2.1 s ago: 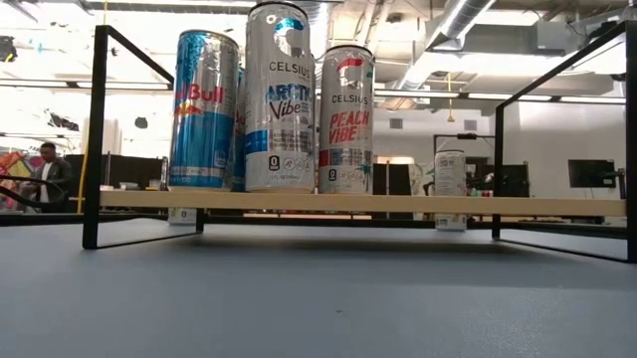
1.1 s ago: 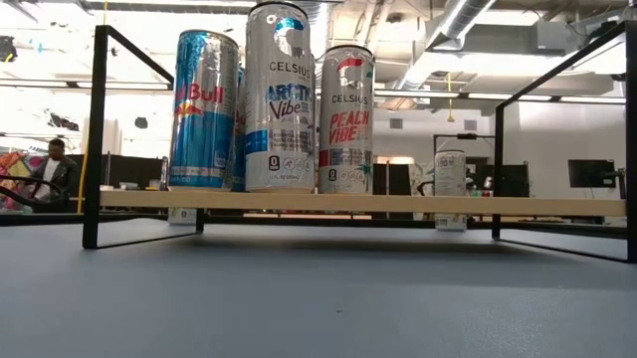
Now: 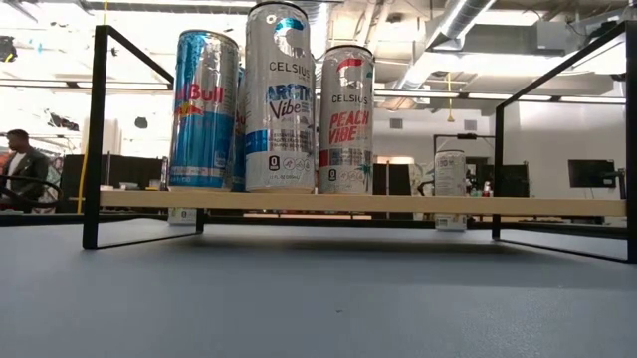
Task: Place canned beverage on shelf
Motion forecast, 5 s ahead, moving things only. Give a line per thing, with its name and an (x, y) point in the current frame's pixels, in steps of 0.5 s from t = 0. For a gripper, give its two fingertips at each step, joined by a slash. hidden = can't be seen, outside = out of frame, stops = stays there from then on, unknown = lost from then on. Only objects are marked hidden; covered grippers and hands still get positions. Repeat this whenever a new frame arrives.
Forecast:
Celsius Peach Vibe can with palm trees: hidden hidden (0, 89) (34, 102) (68, 114) (127, 119) (186, 123) (221, 125) stops
robot's left gripper: outside outside outside outside (82, 79)/(114, 50) (142, 81)/(167, 43) (189, 80)/(244, 14) outside outside outside outside
robot's right gripper: outside outside outside outside outside outside outside outside outside outside outside/(261, 27)

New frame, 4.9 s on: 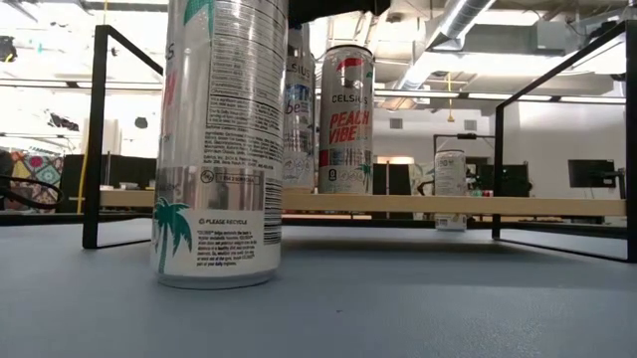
Celsius Peach Vibe can with palm trees: (221, 125) (221, 125) (228, 125) (403, 47) (481, 0) (434, 0) (414, 4) (402, 39) (397, 81) (396, 96) (396, 99)
robot's right gripper: outside/(261, 28) outside/(256, 43) (196, 1)/(252, 54) outside outside outside outside outside (397, 23)/(377, 47) (390, 43)/(375, 67) (393, 45)/(376, 75)

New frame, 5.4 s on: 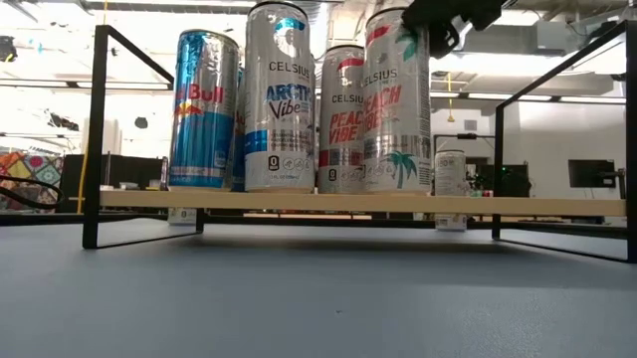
robot's right gripper: (398, 22)/(379, 59) outside/(416, 29) outside/(472, 45) outside/(458, 6) (450, 1)/(472, 50) (454, 19)/(479, 63) (446, 31)/(475, 70) (425, 36)/(459, 72) (396, 53)/(431, 82) (375, 54)/(412, 81) (369, 85)/(402, 103)

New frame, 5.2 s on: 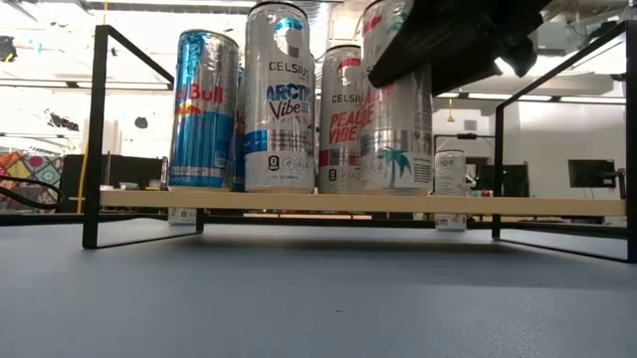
Celsius Peach Vibe can with palm trees: (396, 94) (411, 82) (403, 0) (422, 11) (391, 43) (379, 69) (369, 78) (359, 86) (352, 93) (355, 94) (357, 95)
robot's right gripper: (379, 82)/(404, 97) (397, 66)/(411, 76) outside outside (391, 7)/(380, 40) (383, 48)/(373, 70) (367, 58)/(361, 77) (361, 54)/(355, 74) (354, 76)/(349, 94) (356, 78)/(351, 100) (360, 78)/(354, 103)

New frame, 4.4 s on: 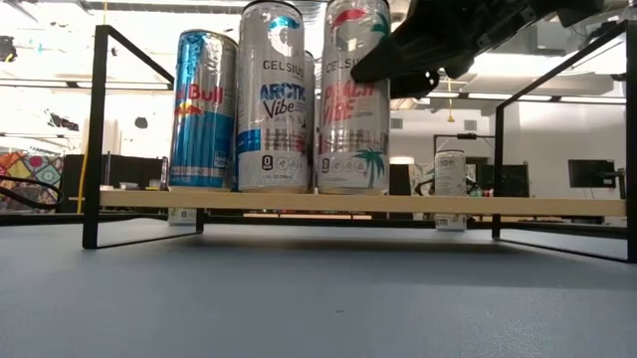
robot's right gripper: (355, 77)/(350, 98) (358, 80)/(353, 104) (365, 77)/(359, 104) (415, 101)/(399, 126) outside/(446, 0) outside/(484, 7) outside outside outside outside outside

